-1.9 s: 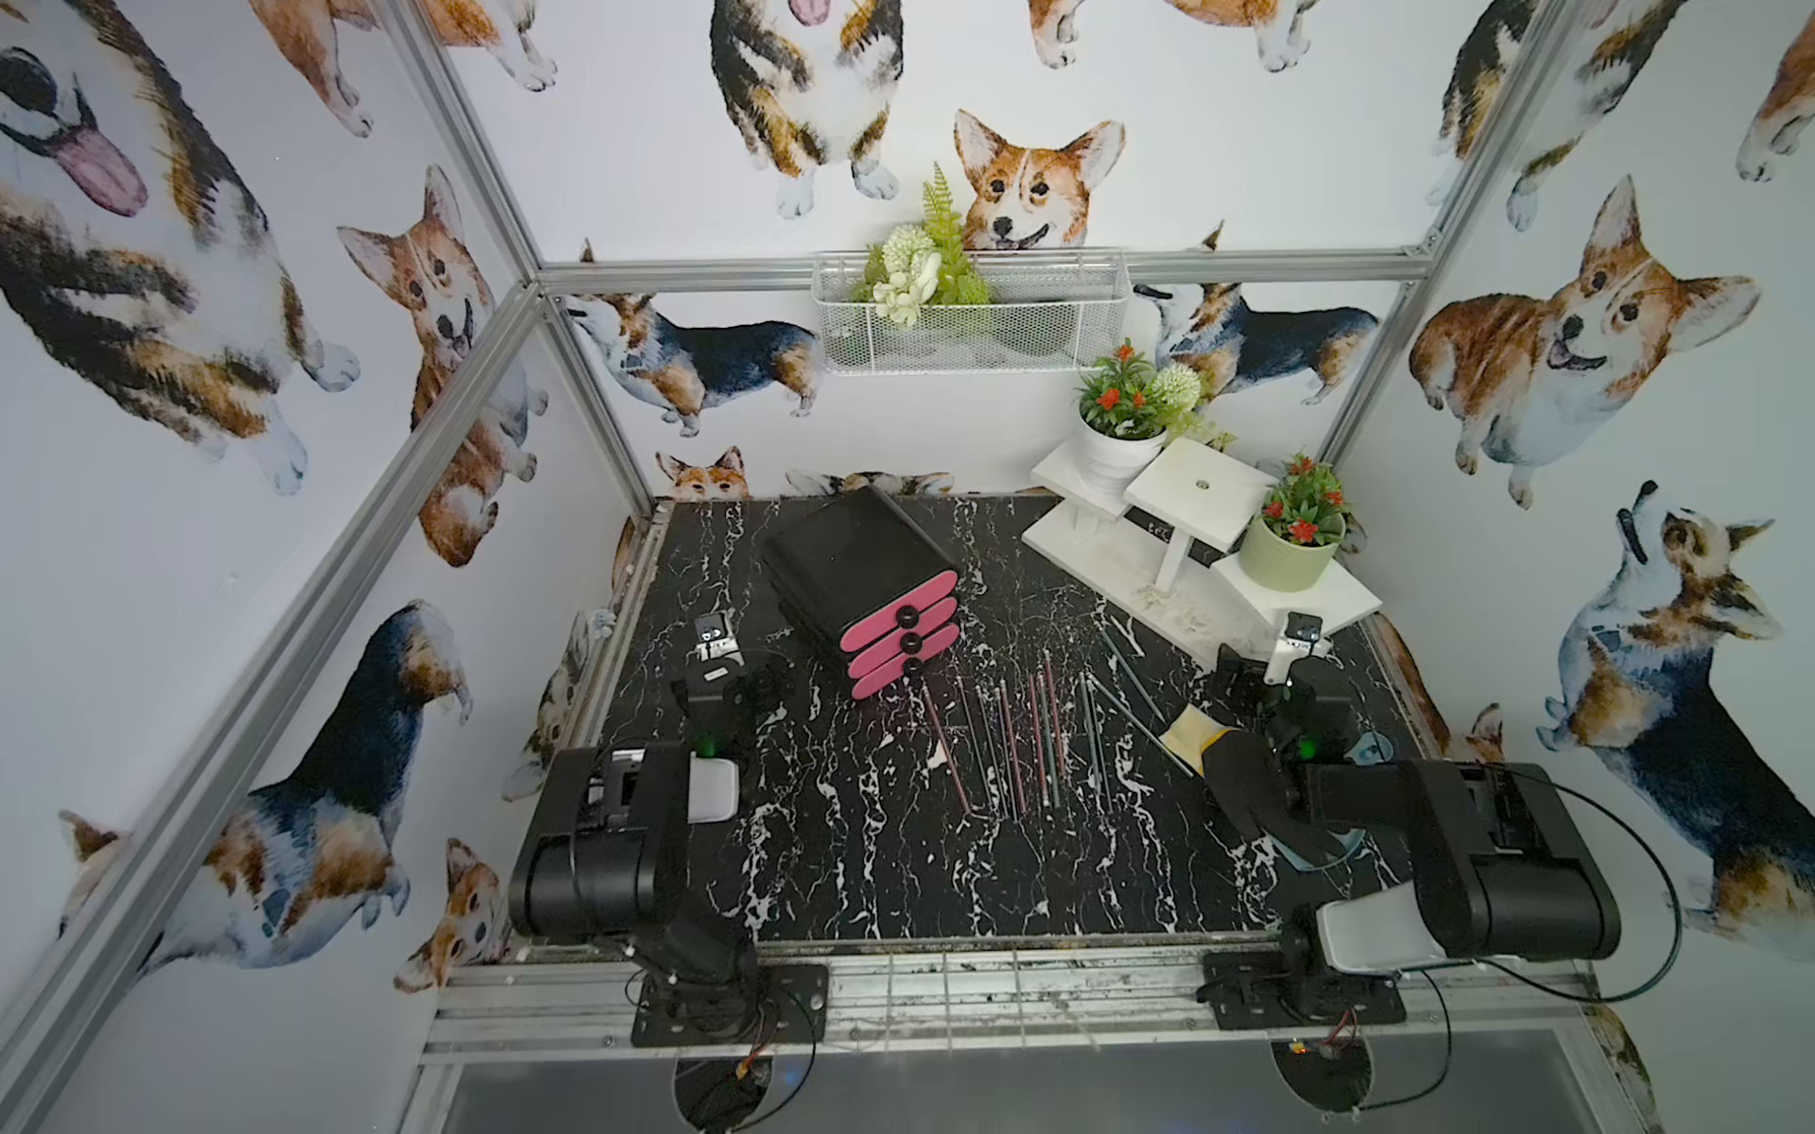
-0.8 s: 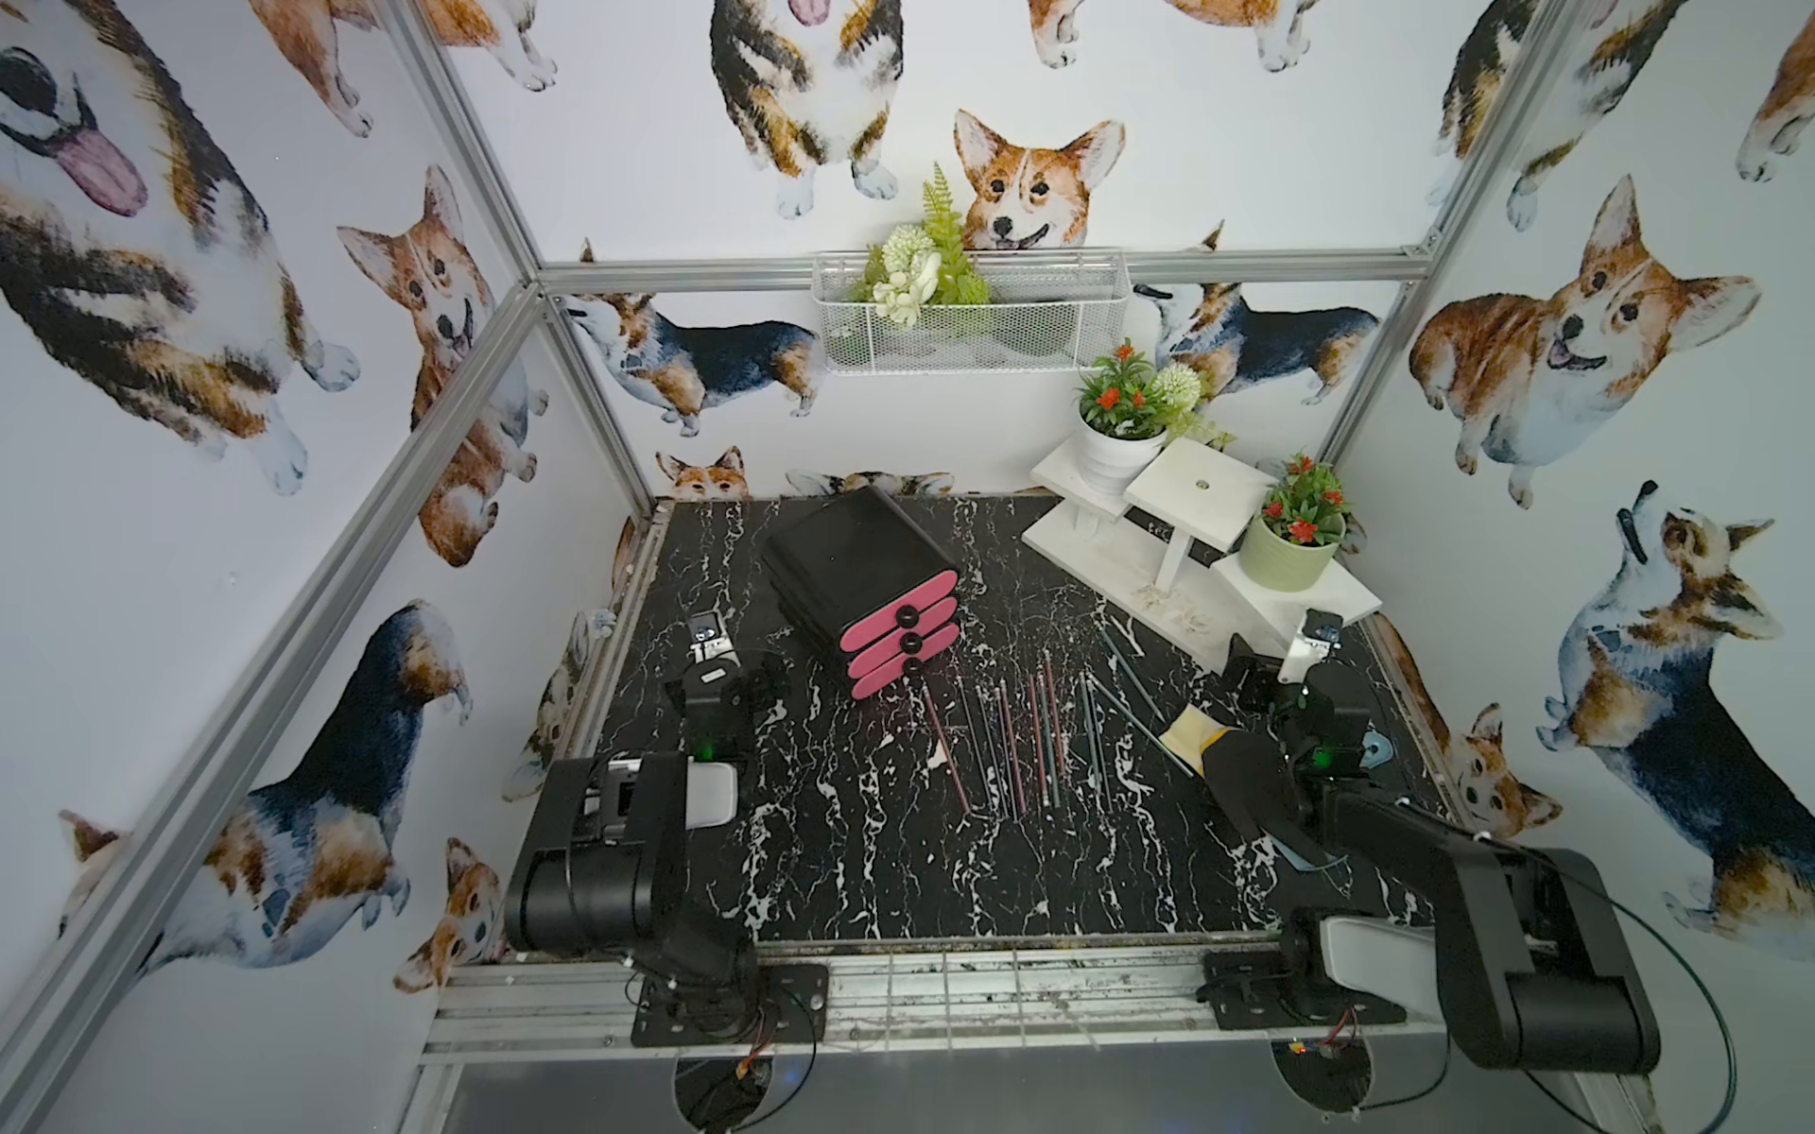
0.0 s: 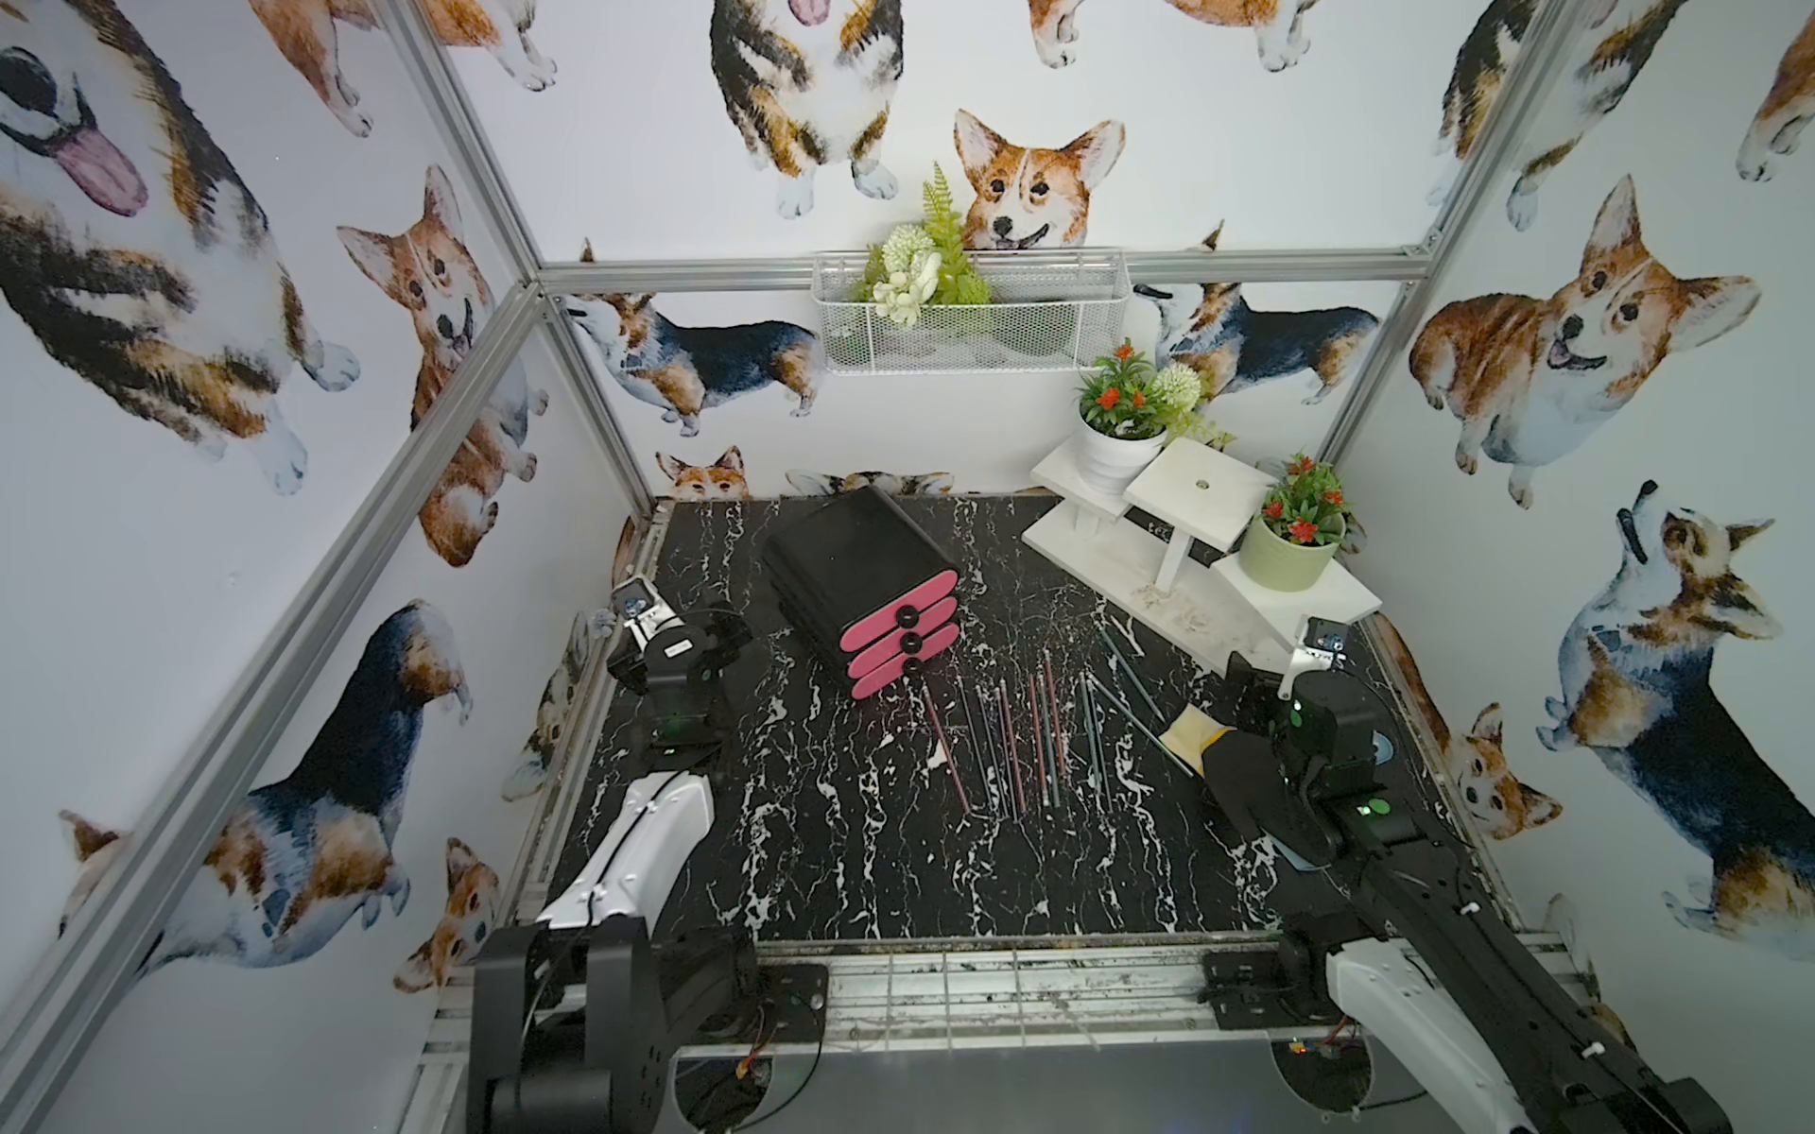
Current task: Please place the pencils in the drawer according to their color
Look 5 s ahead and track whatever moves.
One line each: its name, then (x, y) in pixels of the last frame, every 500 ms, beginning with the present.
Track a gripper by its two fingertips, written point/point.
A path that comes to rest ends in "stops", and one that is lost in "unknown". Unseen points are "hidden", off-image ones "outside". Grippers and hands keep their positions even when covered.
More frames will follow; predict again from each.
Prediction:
pink top drawer: (885, 595) (885, 595) (885, 595) (885, 595) (885, 595) (885, 595) (886, 597) (893, 607) (899, 617) stops
left gripper: (635, 627)/(726, 610) (689, 581)/(737, 590) (695, 580)/(732, 595) (700, 578)/(726, 601) (703, 579)/(731, 606) (707, 580)/(736, 611) (710, 581)/(741, 615) stops
right gripper: (1237, 658)/(1333, 675) (1140, 700)/(1208, 680) (1024, 670)/(1059, 645) (907, 641)/(910, 610) (905, 637)/(910, 612) (903, 633)/(910, 614) (904, 633)/(913, 619) (916, 649)/(925, 636) (928, 665)/(937, 654) (939, 676)/(947, 665) (940, 681)/(949, 670)

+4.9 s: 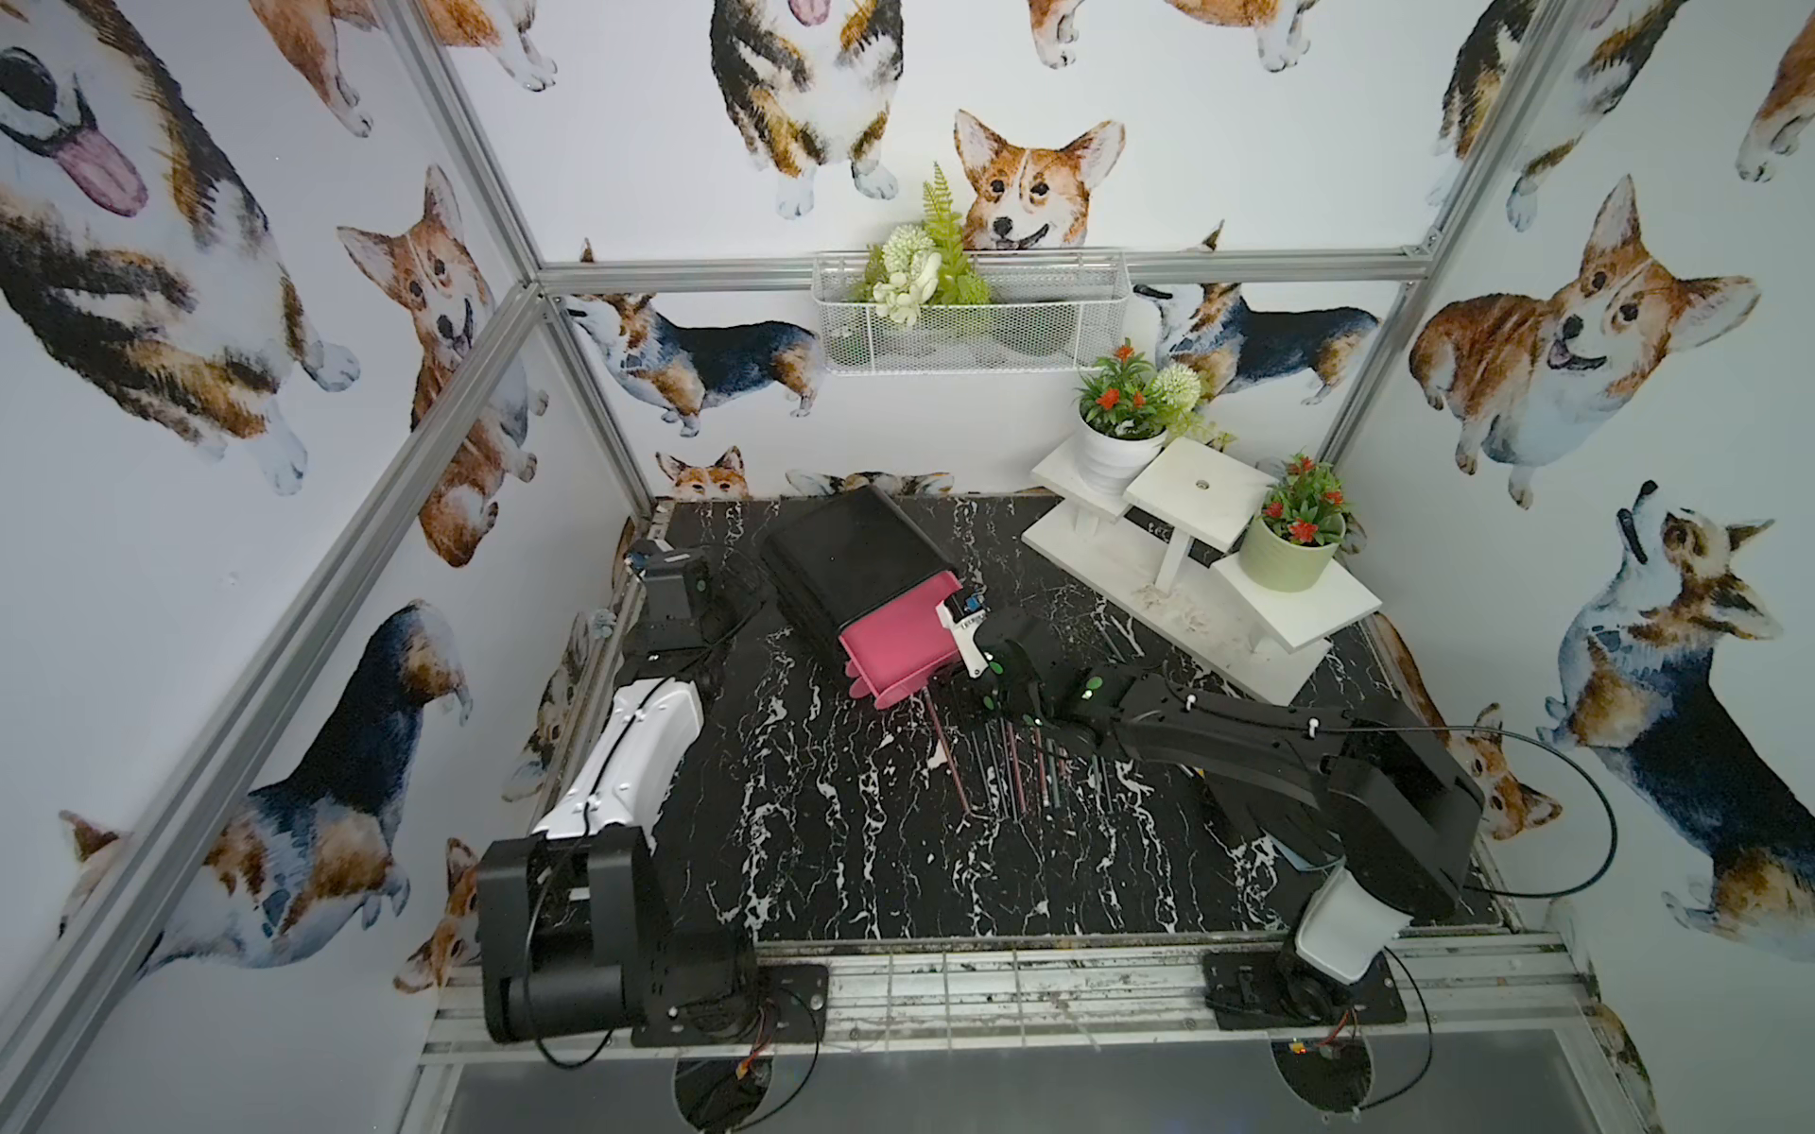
green pencil: (1134, 680) (1134, 680) (1134, 680) (1134, 680) (1134, 680) (1134, 680) (1134, 680) (1134, 680) (1130, 675) (1126, 669) (1090, 662)
right gripper: (939, 680)/(947, 669) (943, 685)/(953, 674) (961, 696)/(969, 681) (1032, 726)/(1029, 695) (1113, 728)/(1112, 699) (1136, 708)/(1146, 685) (1129, 686)/(1151, 672) (1131, 689)/(1143, 680) (1128, 683)/(1139, 676) (1125, 678)/(1134, 672) (1091, 675)/(1097, 668)

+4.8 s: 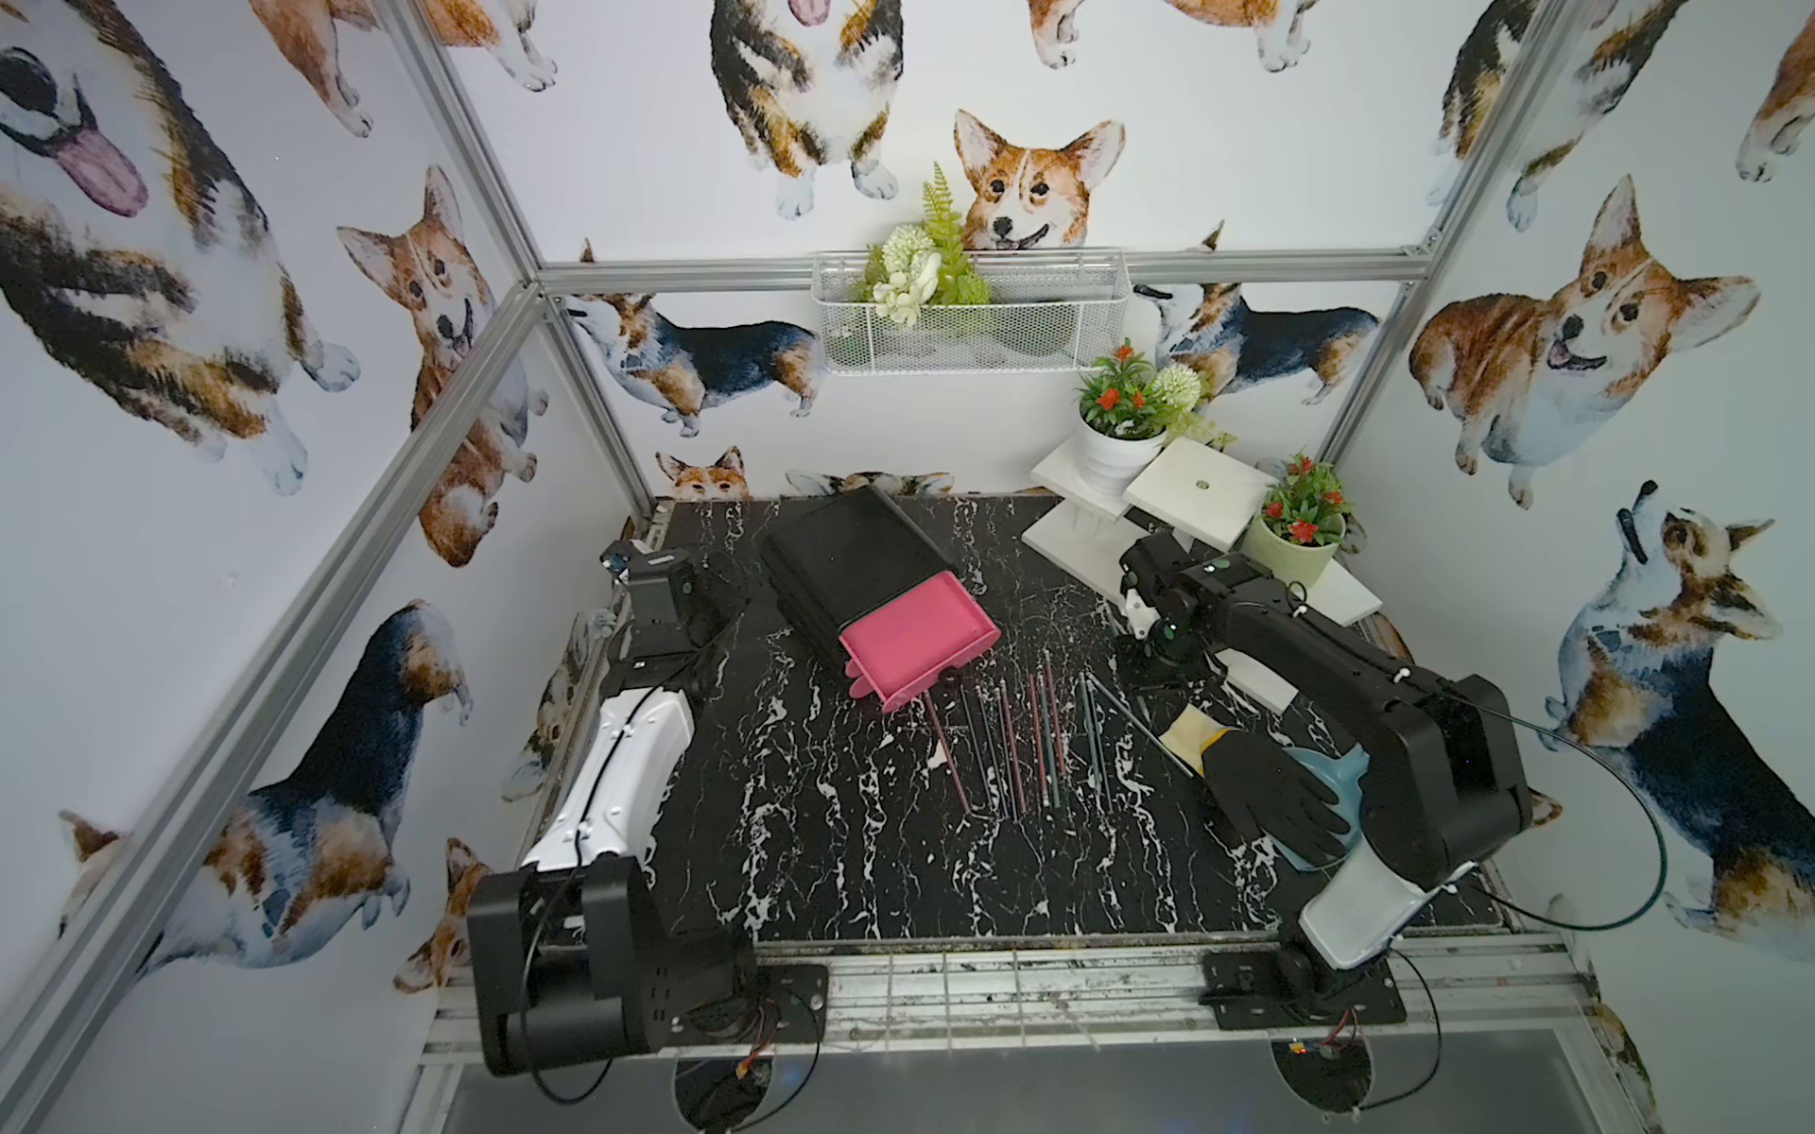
green pencil: (1123, 666) (1041, 656) (959, 646) (943, 631) (933, 629) (920, 632) stops
right gripper: (1123, 675)/(1131, 669) (1042, 675)/(1046, 668) (961, 675)/(961, 666) (944, 662)/(944, 653) (932, 649)/(932, 641) (918, 641)/(918, 632) (909, 641)/(909, 632) (946, 638)/(941, 628) (1074, 678)/(1078, 661) (1129, 708)/(1137, 691) (1136, 718)/(1148, 701)

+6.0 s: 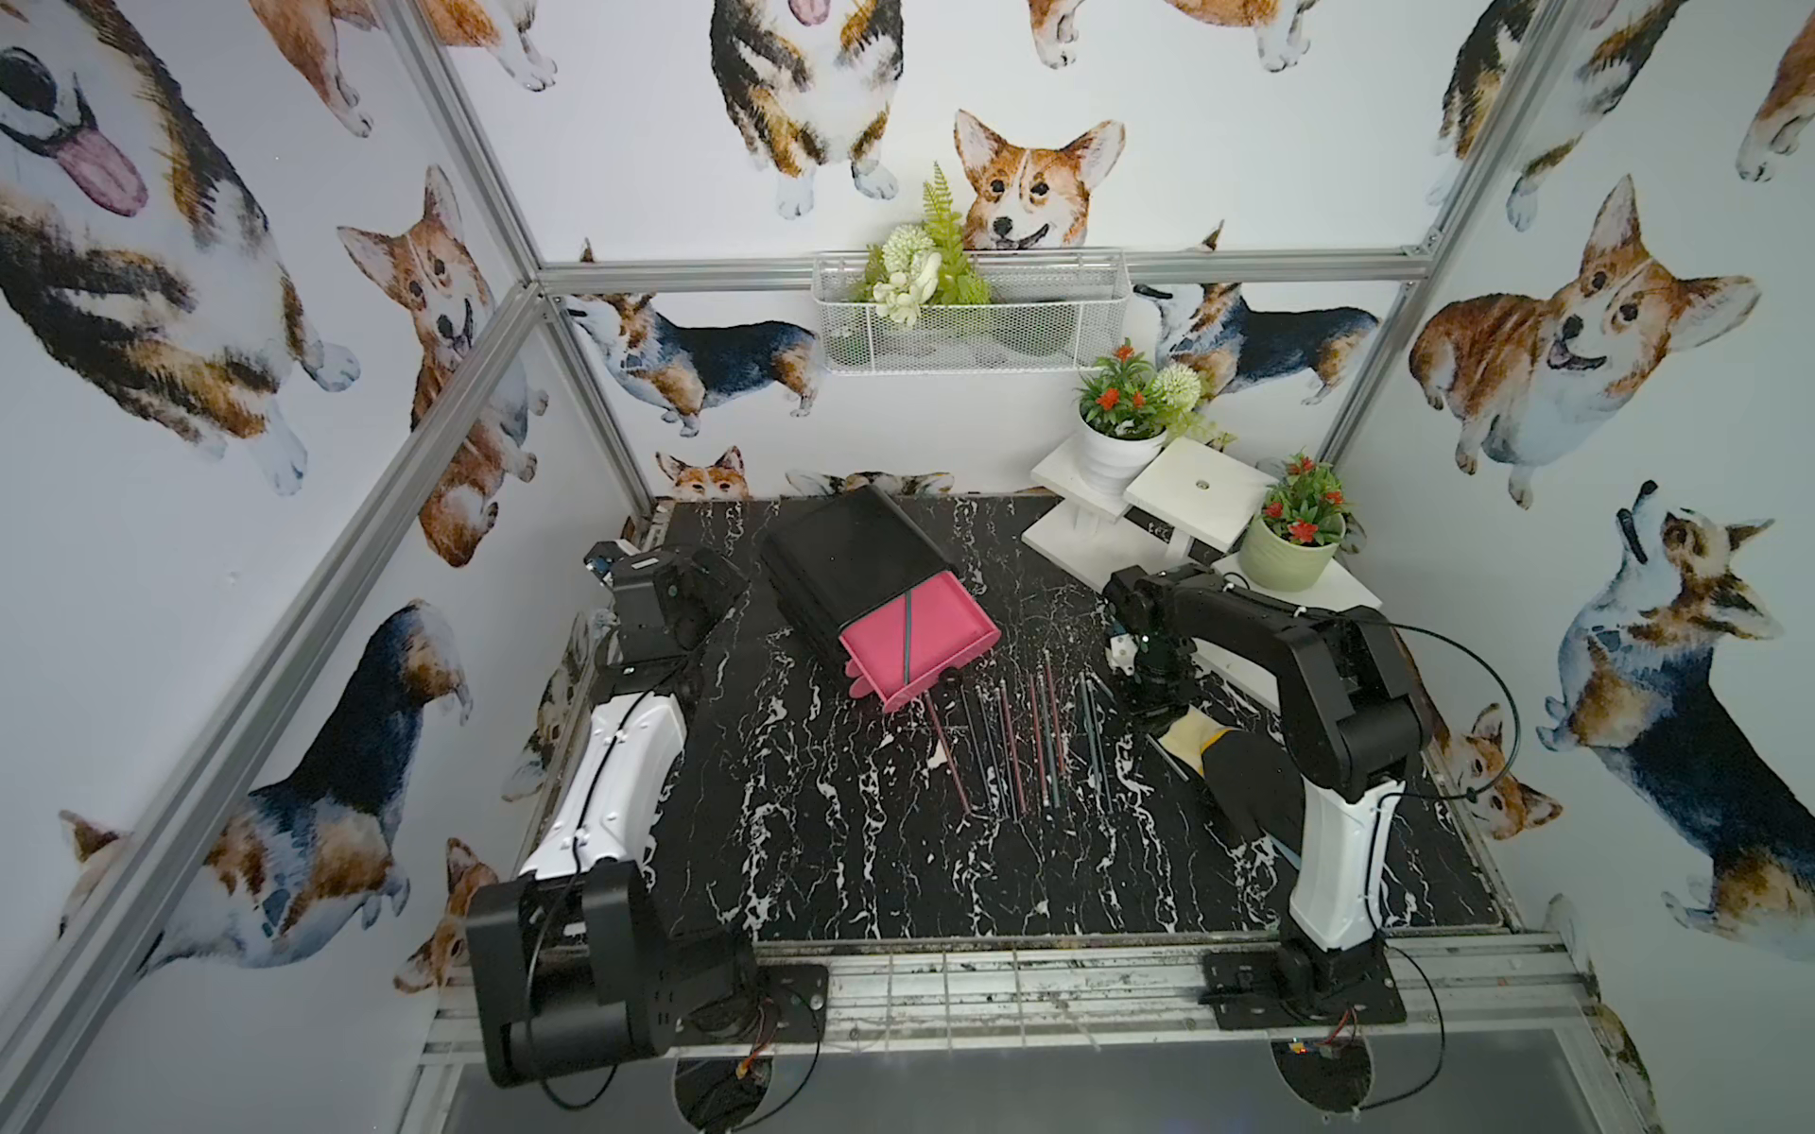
green pencil: (1131, 717) (1130, 718) (1126, 723) (1129, 723) (1129, 723) (1128, 718) (1116, 697) (1078, 673) (999, 656) (951, 645) (933, 641)
right gripper: (1126, 729)/(1146, 712) (1124, 721)/(1142, 710) (1116, 714)/(1129, 708) (1120, 724)/(1131, 718) (1120, 726)/(1131, 720) (1120, 720)/(1131, 714) (1111, 701)/(1119, 694) (1075, 691)/(1080, 682) (996, 673)/(999, 665) (948, 659)/(950, 650) (927, 655)/(930, 646)

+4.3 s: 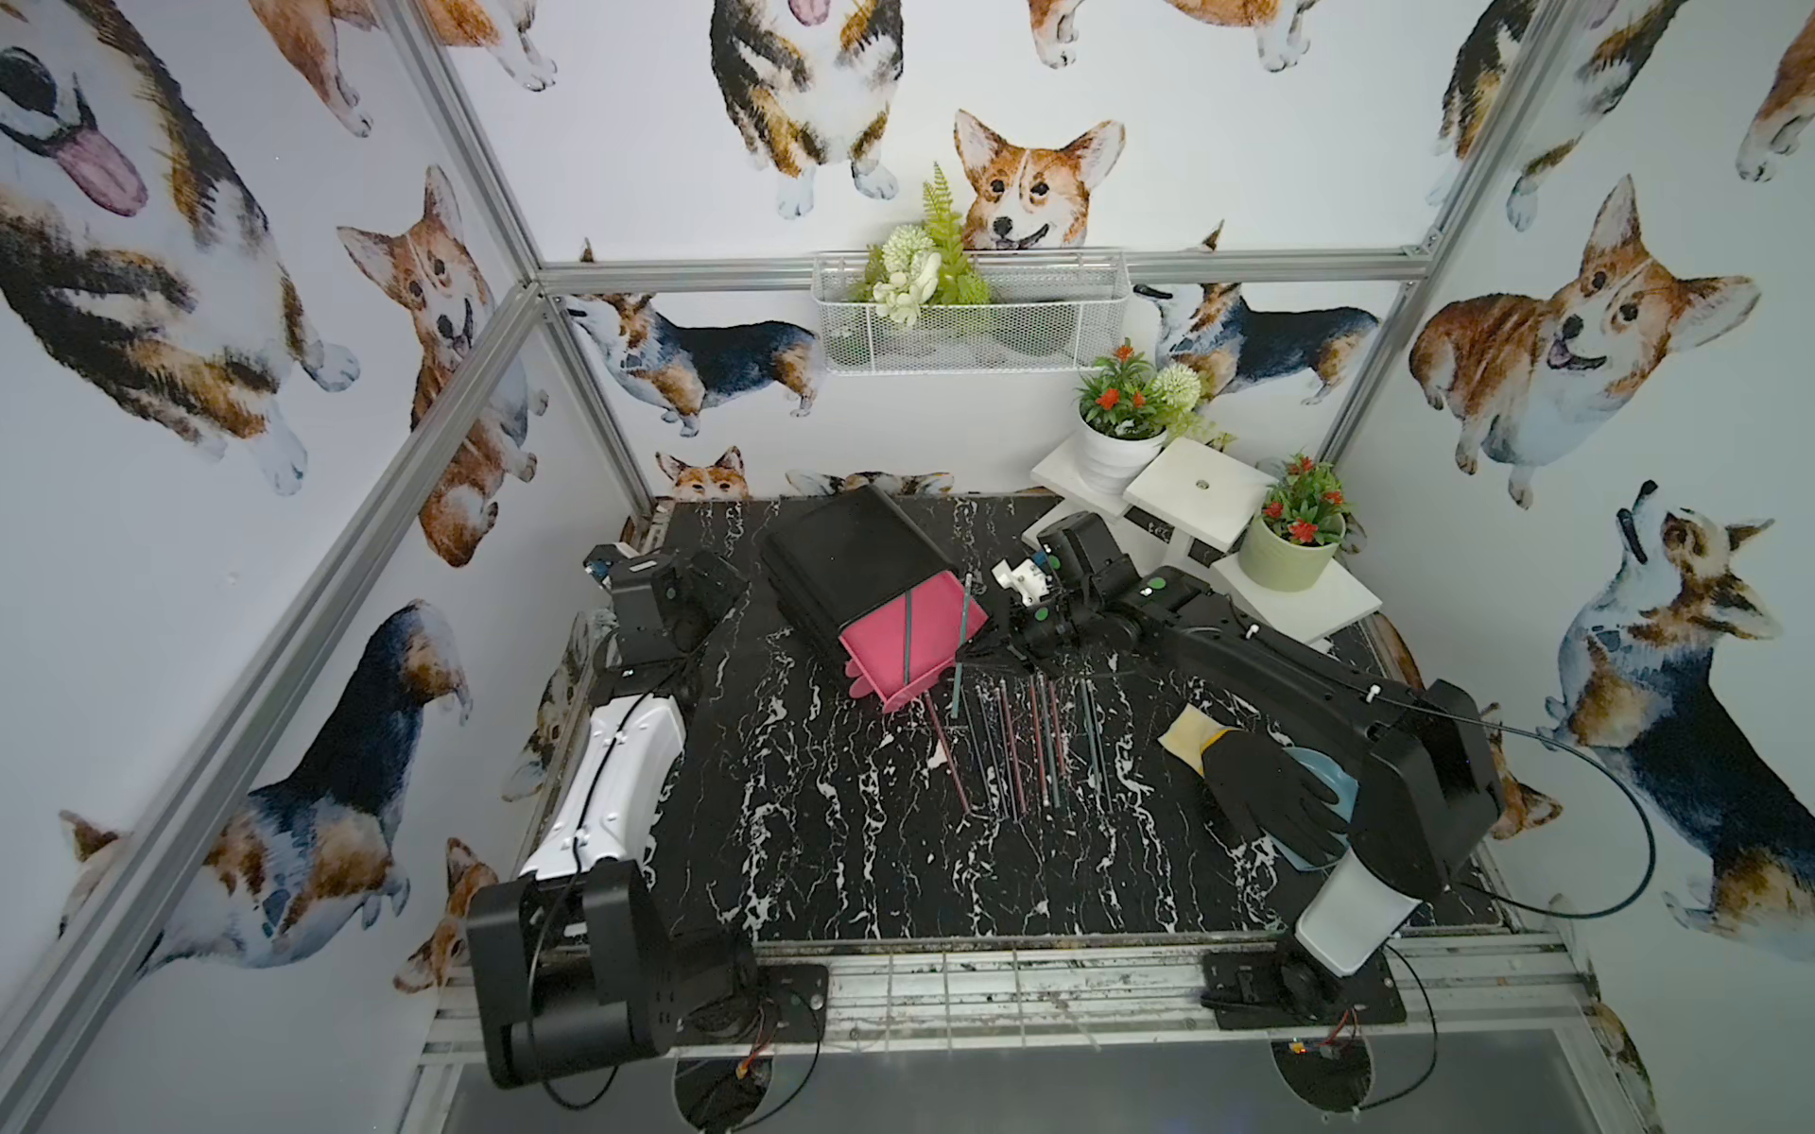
green pencil: (959, 646) (940, 642) (928, 641) (919, 637) stops
right gripper: (956, 661)/(959, 652) (935, 657)/(938, 648) (922, 651)/(925, 643) (914, 640)/(916, 632) (910, 633)/(913, 625) (908, 630)/(911, 622) (917, 631)/(912, 619) (987, 665)/(983, 646) (1057, 708)/(1063, 688) (1078, 735)/(1095, 721) (1078, 739)/(1099, 726)

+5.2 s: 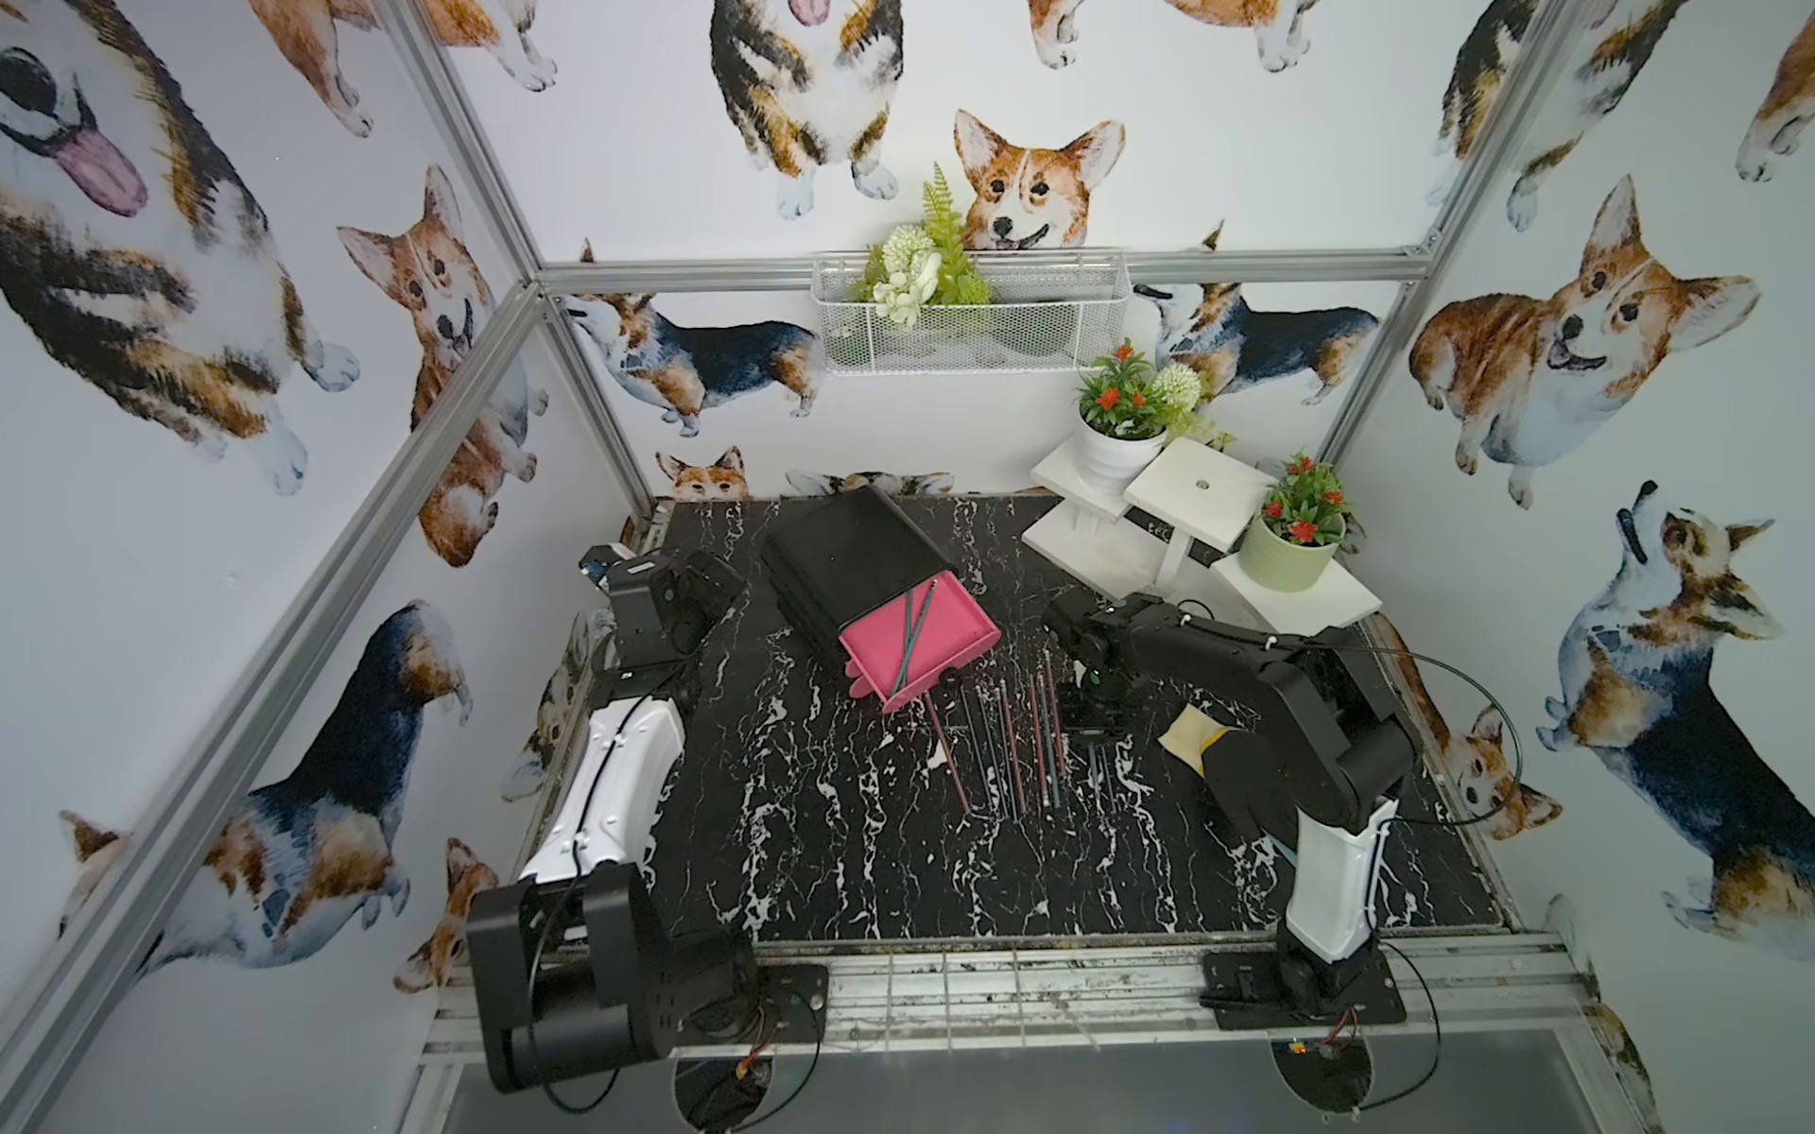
green pencil: (1092, 731) (1092, 731) (1092, 731) (1085, 720) (1075, 703) (1052, 677) (982, 642) (945, 638) (938, 636) stops
right gripper: (1078, 740)/(1100, 729) (1078, 740)/(1100, 729) (1080, 740)/(1095, 734) (1078, 726)/(1088, 721) (1070, 710)/(1079, 705) (1050, 689)/(1057, 682) (982, 658)/(985, 650) (943, 648)/(946, 639) (936, 643)/(938, 635) (928, 637)/(931, 628) (922, 632)/(925, 624)

